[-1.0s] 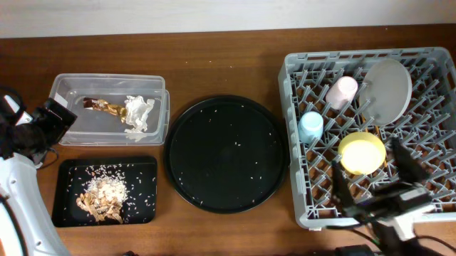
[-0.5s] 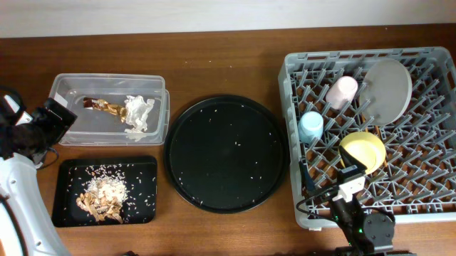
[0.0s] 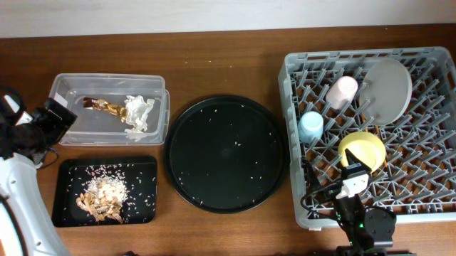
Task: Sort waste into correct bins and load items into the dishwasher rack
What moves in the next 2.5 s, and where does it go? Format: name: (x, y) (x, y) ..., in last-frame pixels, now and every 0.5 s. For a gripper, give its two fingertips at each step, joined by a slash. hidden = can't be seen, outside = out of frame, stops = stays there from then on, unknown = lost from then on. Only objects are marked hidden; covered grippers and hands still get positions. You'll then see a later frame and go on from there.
robot's left gripper: (48, 145)/(71, 113) (51, 141)/(76, 110) (130, 162)/(168, 156) (131, 155)/(164, 156) (122, 165)/(155, 160) (122, 165)/(155, 160)

